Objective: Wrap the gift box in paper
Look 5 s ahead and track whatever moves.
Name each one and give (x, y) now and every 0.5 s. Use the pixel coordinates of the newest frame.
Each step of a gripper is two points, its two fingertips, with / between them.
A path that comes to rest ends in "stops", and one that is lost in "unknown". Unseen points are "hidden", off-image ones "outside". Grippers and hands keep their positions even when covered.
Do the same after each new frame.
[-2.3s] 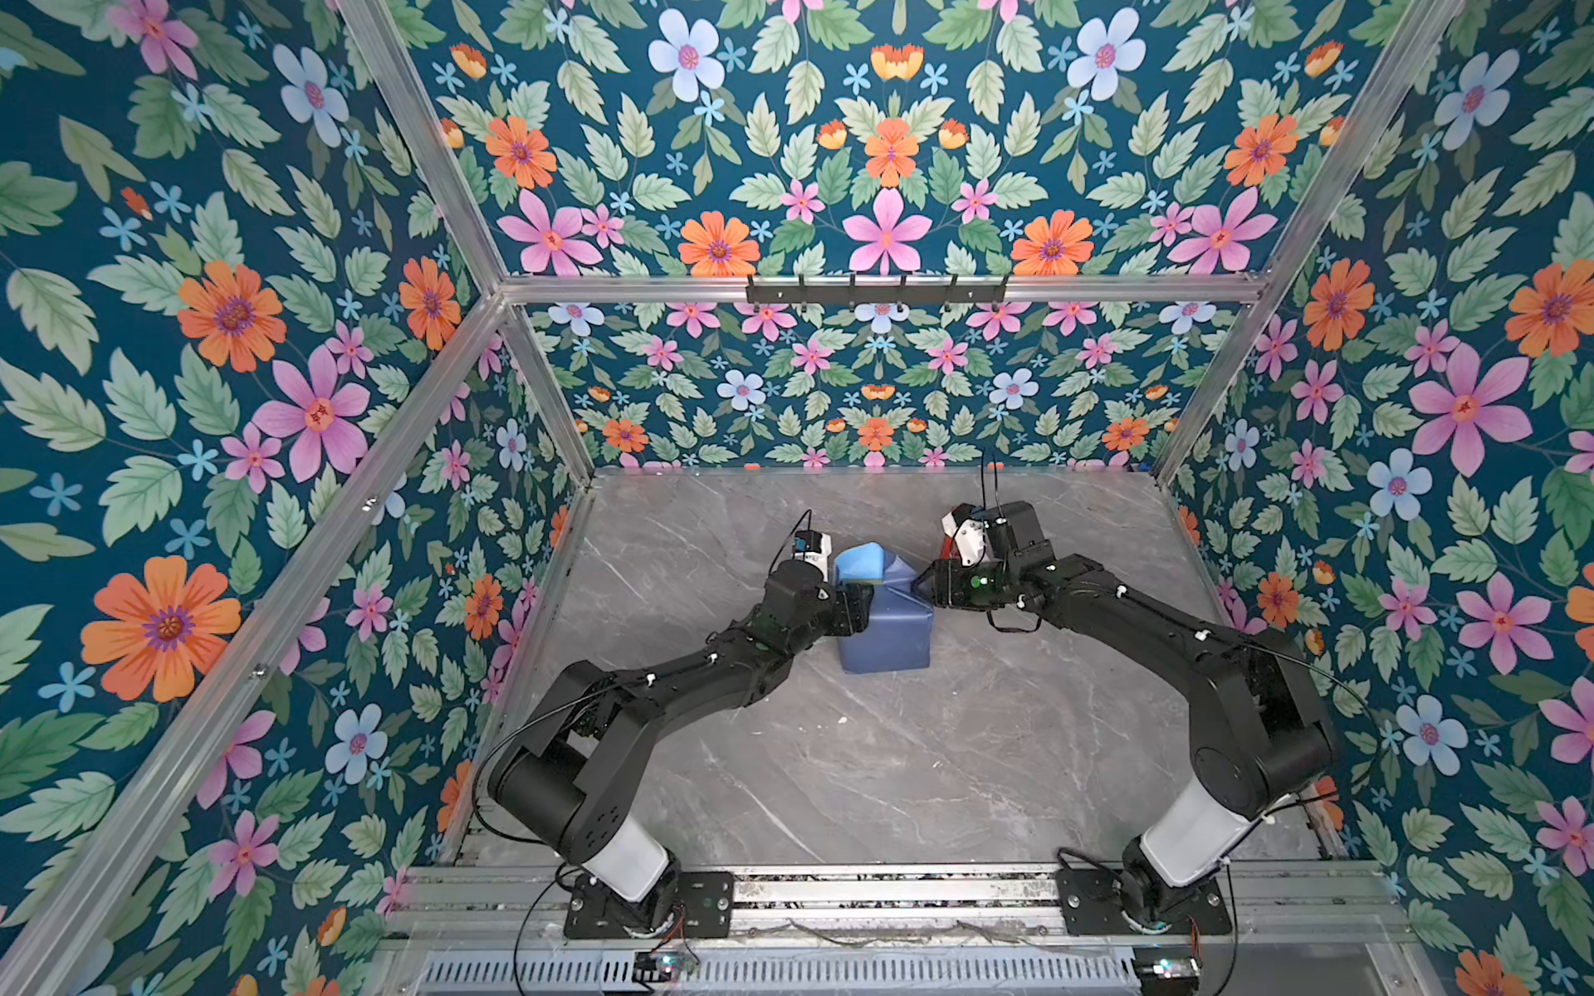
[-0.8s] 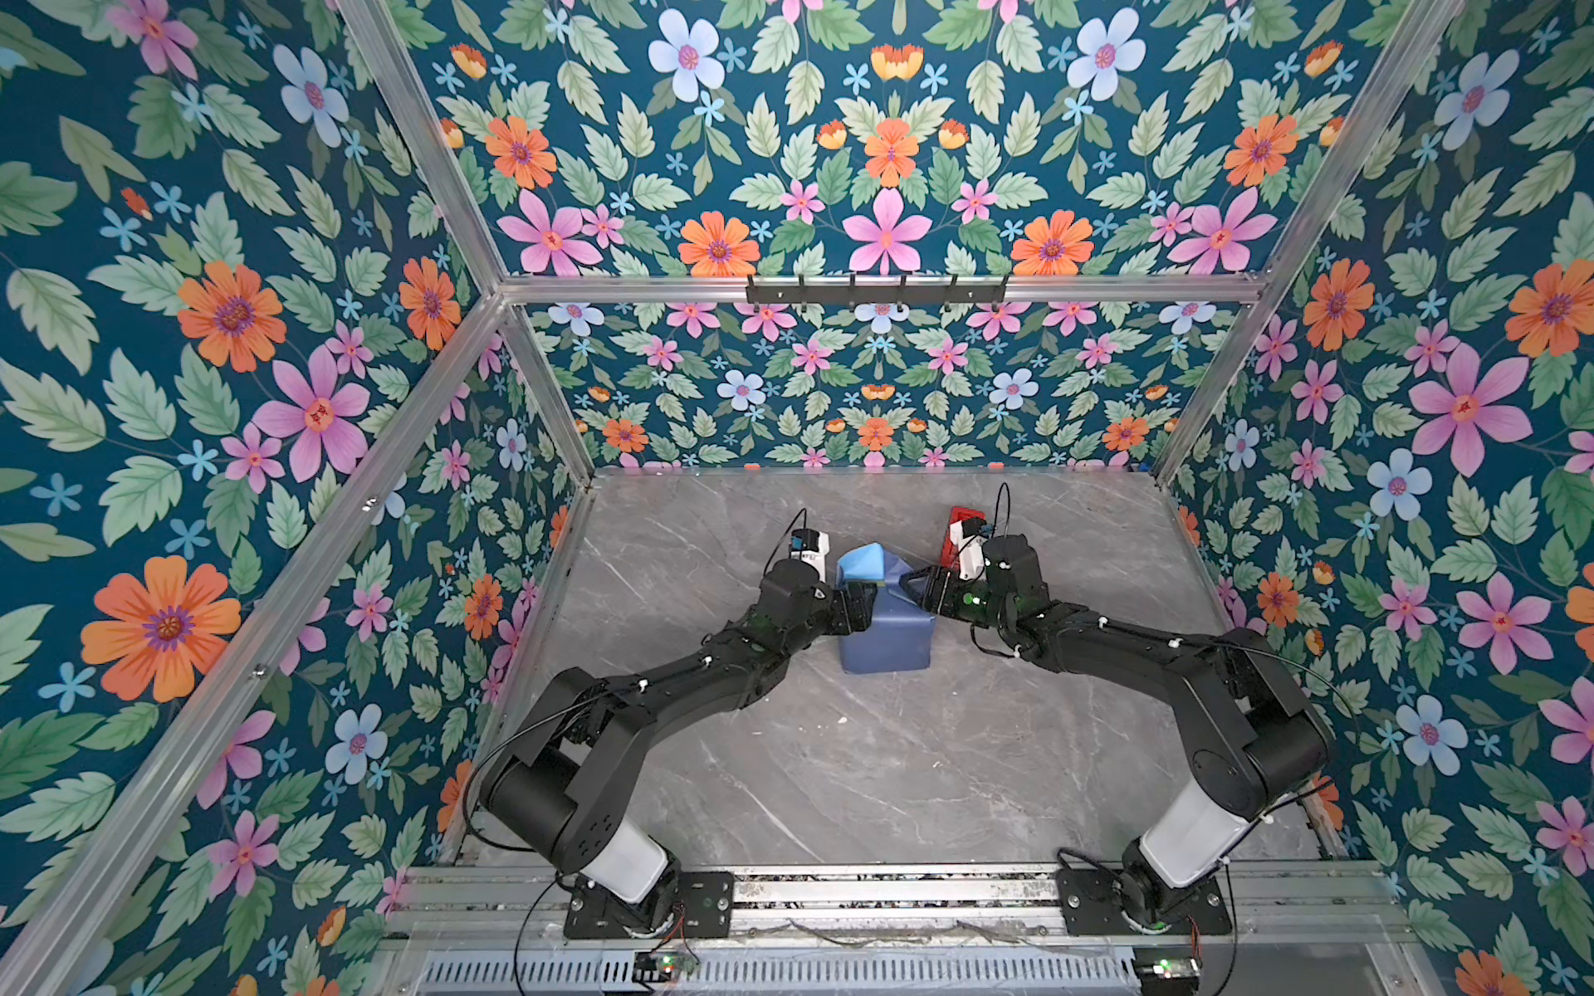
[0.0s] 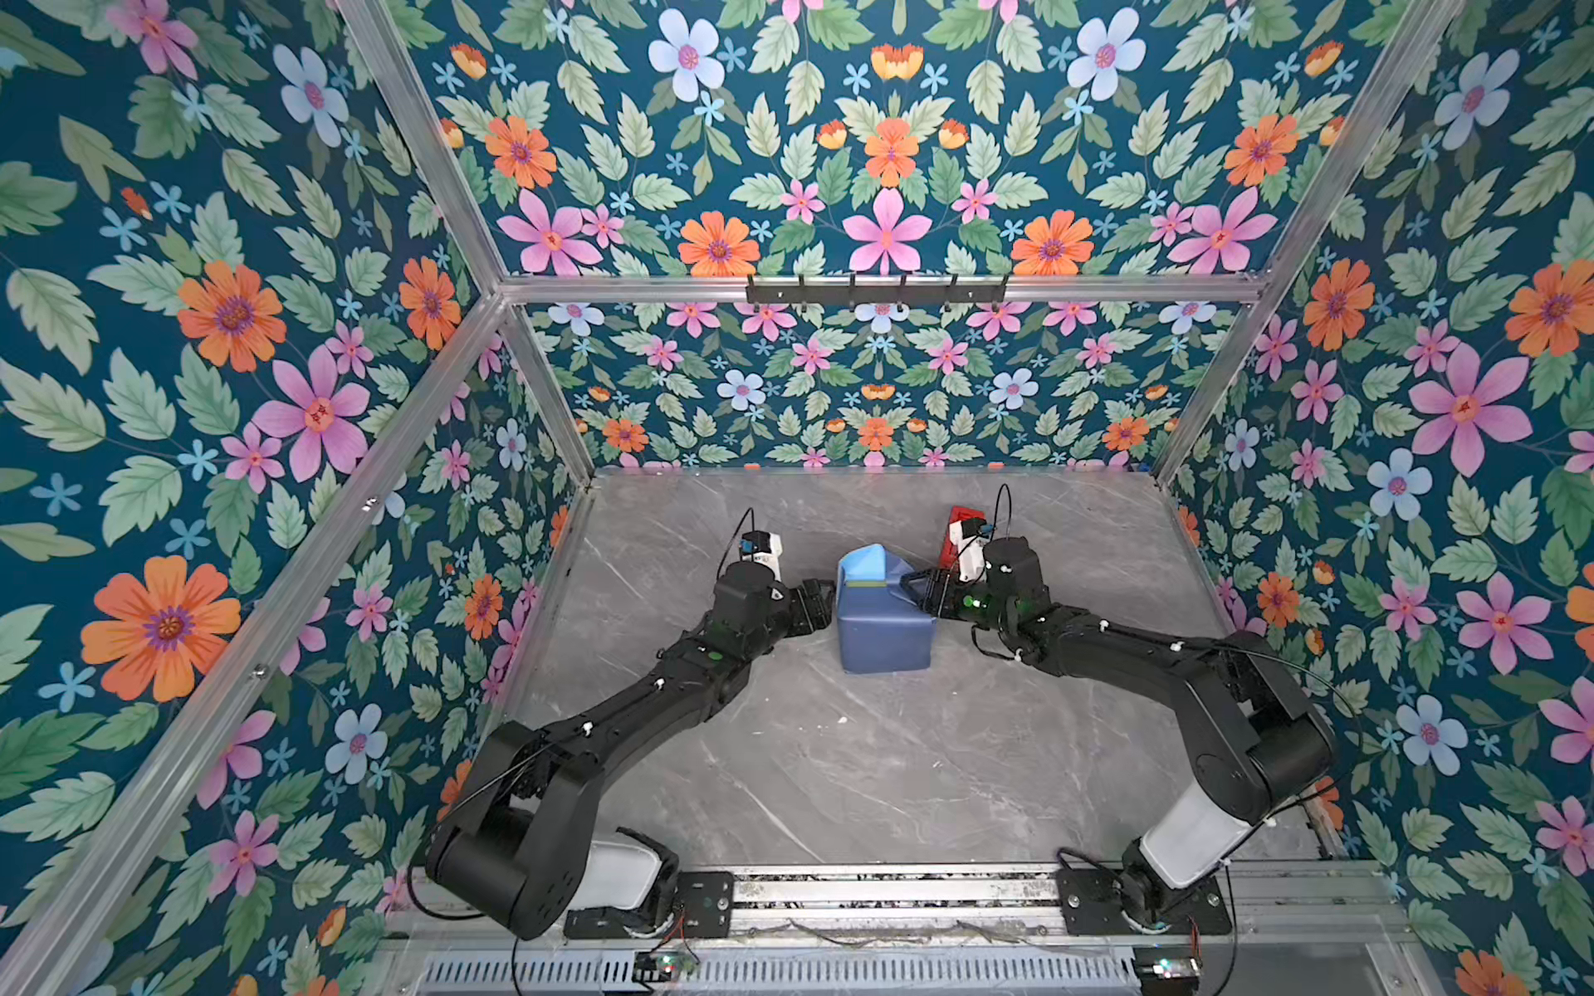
robot's left gripper: (792, 593)/(832, 585) (813, 597)/(851, 592) (823, 587)/(863, 583) (826, 590)/(864, 588) (826, 591)/(865, 589) (826, 591)/(865, 589) (823, 580)/(866, 581) (815, 569)/(853, 576) (844, 572)/(861, 583) (865, 570)/(872, 577) (871, 574)/(872, 575)

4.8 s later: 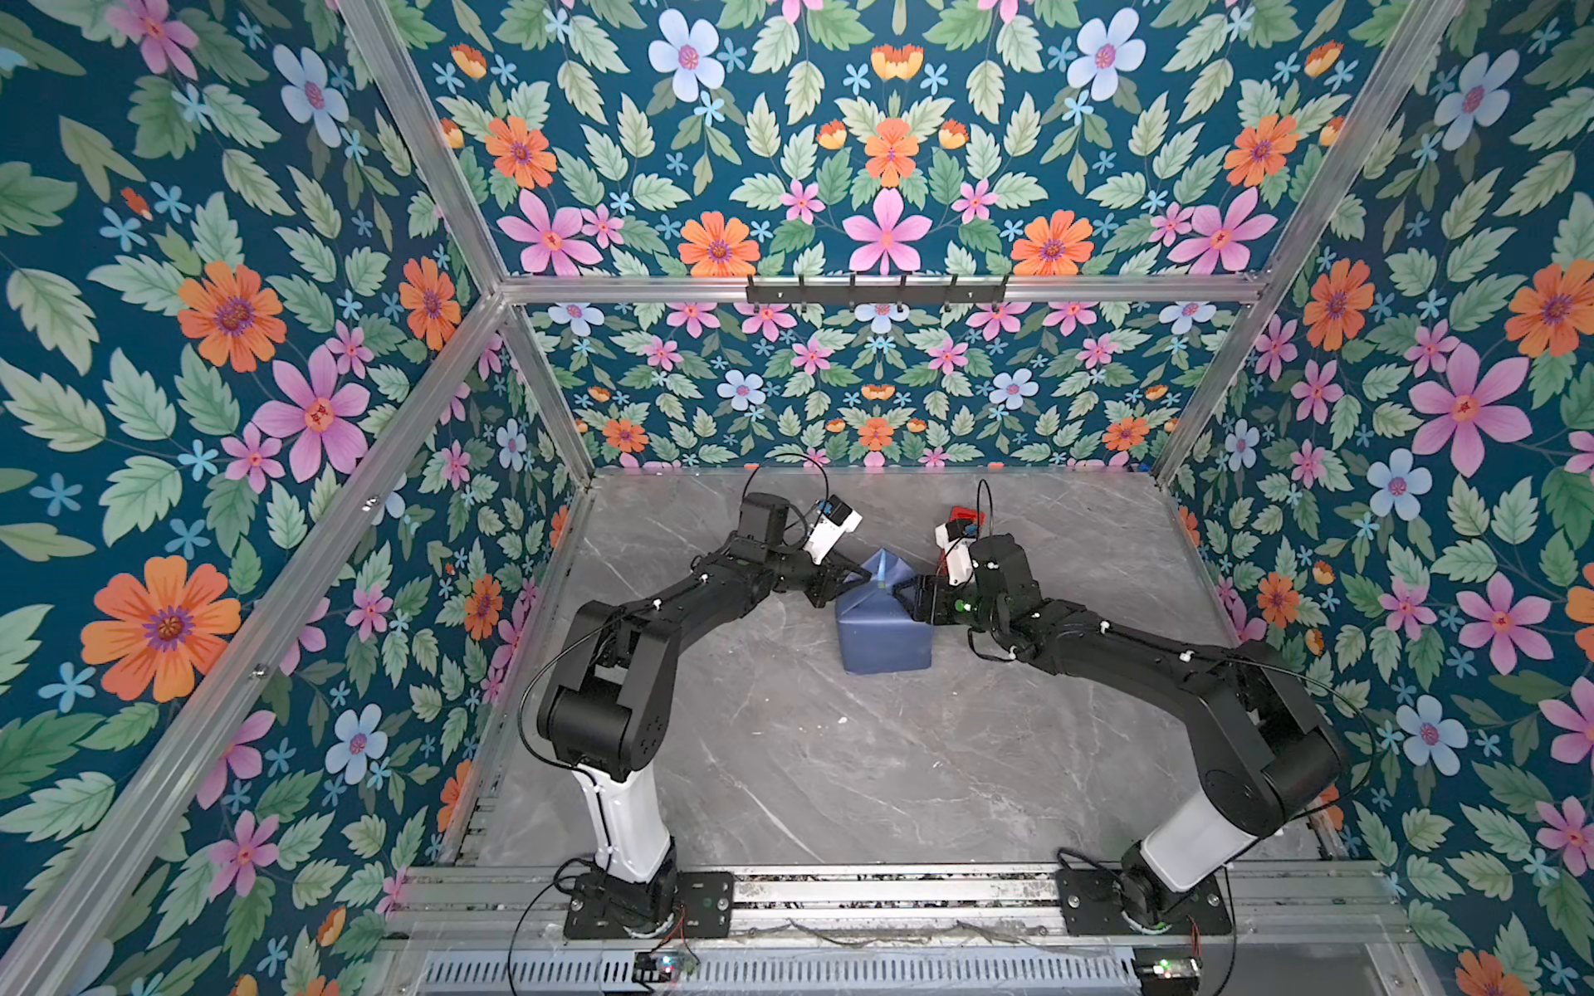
robot's left gripper: (869, 572)/(872, 575) (872, 575)/(873, 575) (873, 575)/(873, 576) (873, 576)/(873, 576) (871, 574)/(874, 577) (879, 555)/(889, 569) (895, 548)/(901, 556) (899, 555)/(899, 555) (897, 562)/(897, 562) (896, 581)/(896, 582) (897, 604)/(898, 605)

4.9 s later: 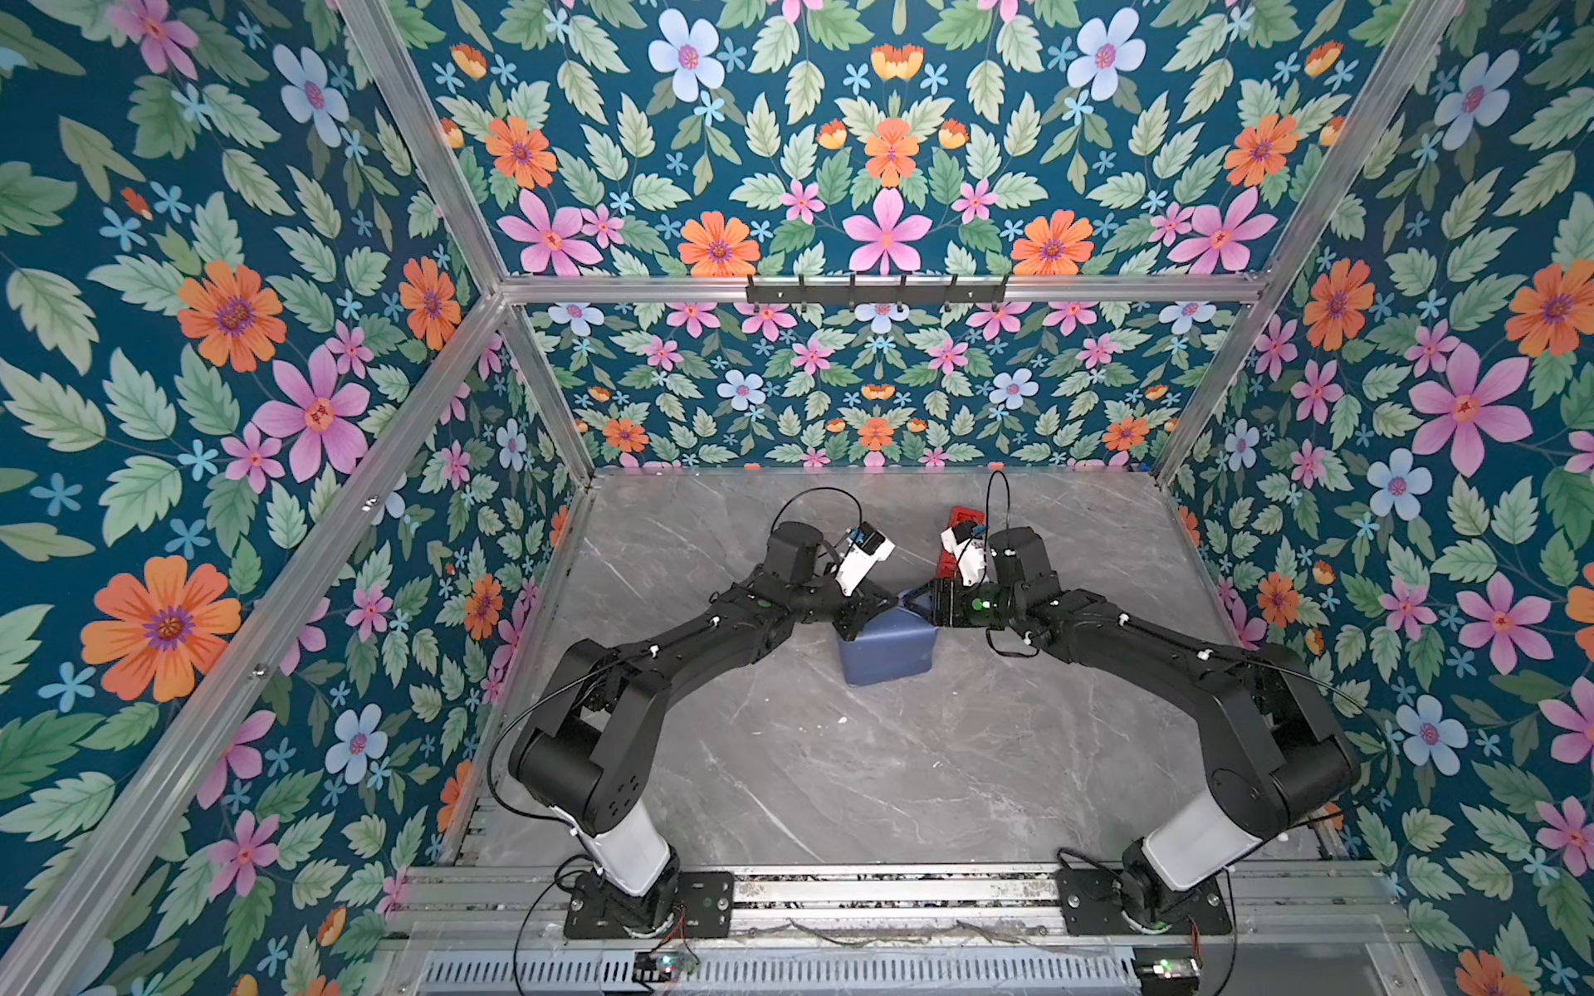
robot's left gripper: (898, 600)/(898, 601) (896, 613)/(900, 617) (895, 615)/(904, 627) (895, 611)/(909, 630) (834, 580)/(880, 595) (835, 599)/(879, 609) stops
robot's right gripper: (907, 600)/(929, 601) (915, 601)/(938, 602) (904, 588)/(934, 592) (905, 602)/(934, 608) (905, 603)/(932, 608) (903, 598)/(934, 603) (901, 606)/(933, 612) (903, 607)/(933, 614) (904, 602)/(934, 608) (953, 560)/(981, 572) (960, 546)/(976, 559)

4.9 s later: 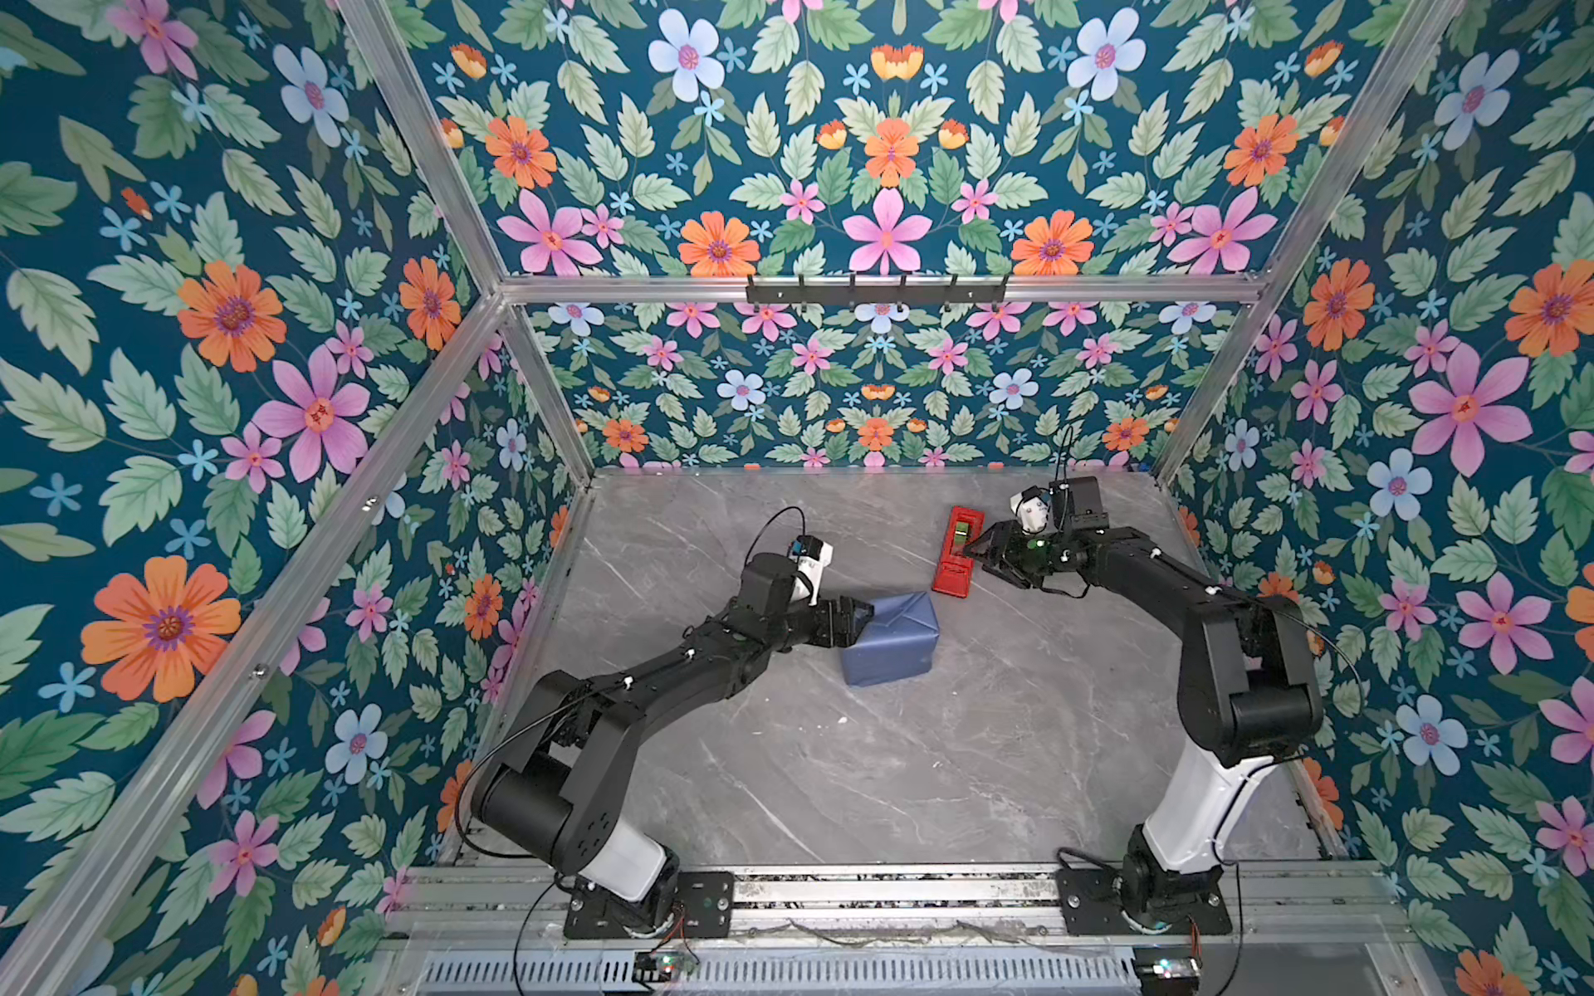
piece of clear tape: (956, 558) (956, 558) (956, 558) (956, 558) (956, 558) (952, 562) (943, 586) (947, 598) (955, 608) (962, 618) (917, 623)
robot's right gripper: (965, 548)/(982, 563) (954, 546)/(965, 557) (952, 552)/(958, 559) (951, 553)/(952, 554) (950, 547)/(951, 548) (950, 556)/(950, 556) (944, 585)/(944, 585) (954, 593)/(954, 594) (976, 607)/(976, 608) (979, 617)/(980, 618) (906, 627)/(907, 627)

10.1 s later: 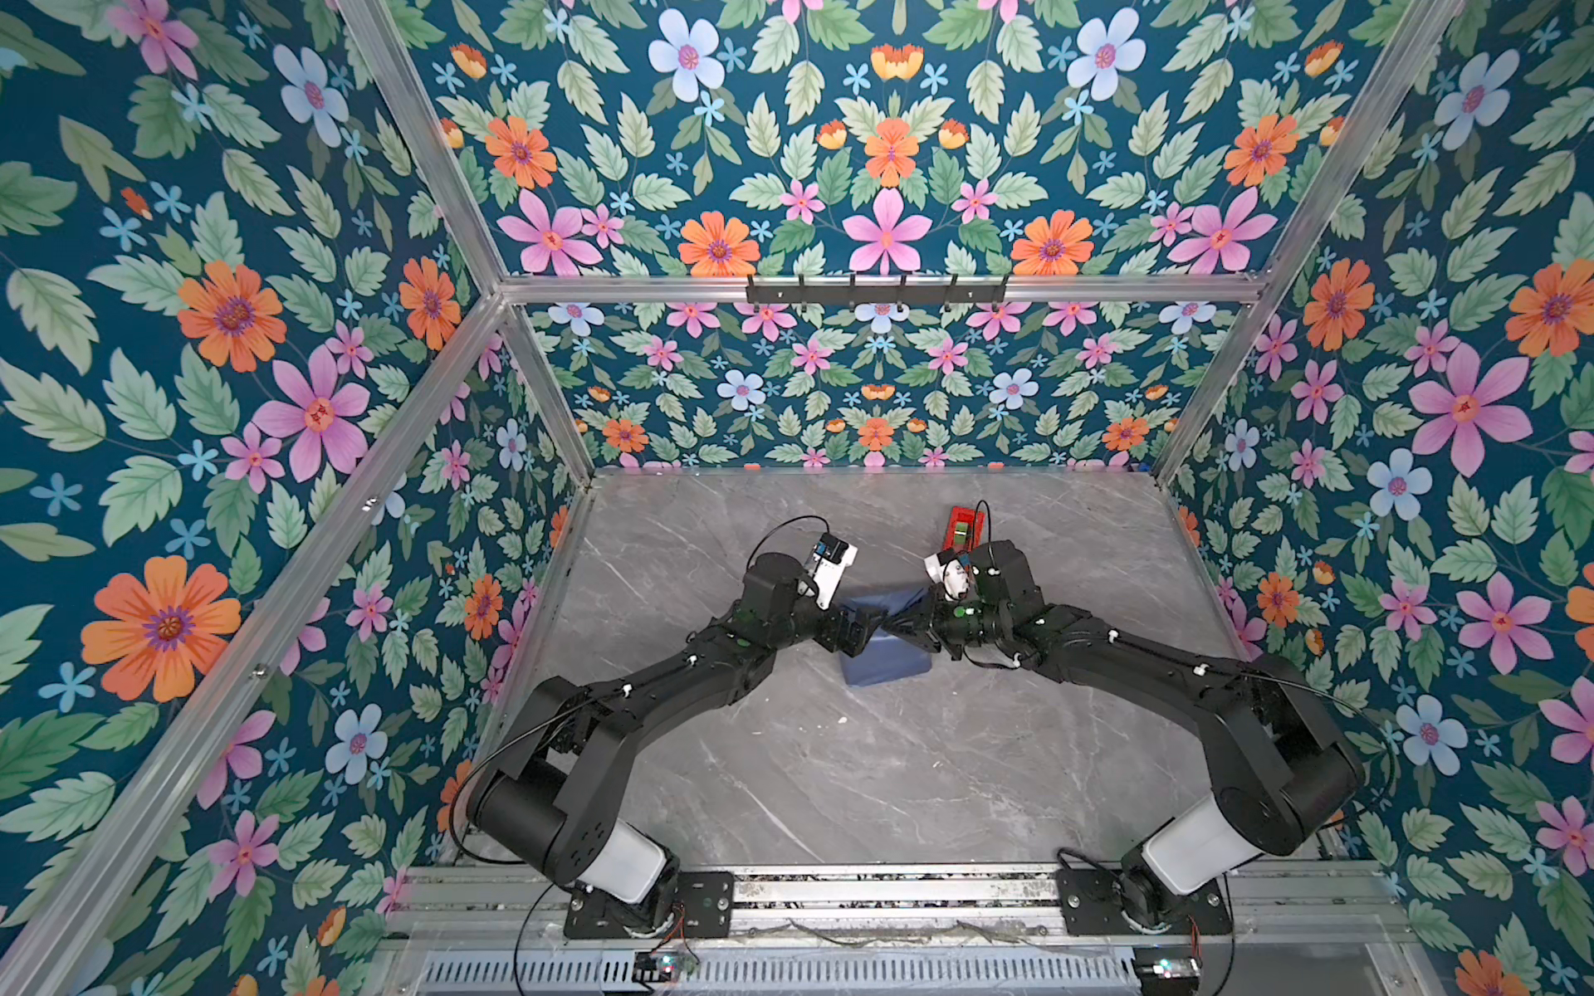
robot's left gripper: (840, 584)/(885, 613) (844, 580)/(889, 607) (842, 576)/(888, 598) (840, 579)/(885, 600) (839, 579)/(884, 600) (839, 579)/(883, 600) (839, 579)/(883, 600) (839, 580)/(883, 600) (838, 579)/(882, 600) (835, 577)/(881, 597) (814, 556)/(866, 573)
robot's right gripper: (885, 625)/(885, 625) (884, 625)/(885, 625) (884, 624)/(885, 625) (885, 623)/(885, 624) (886, 626)/(890, 630) (901, 628)/(906, 633) (883, 615)/(886, 617) (893, 628)/(894, 629) (891, 612)/(892, 613) (903, 615)/(905, 617) (924, 650)/(937, 651)

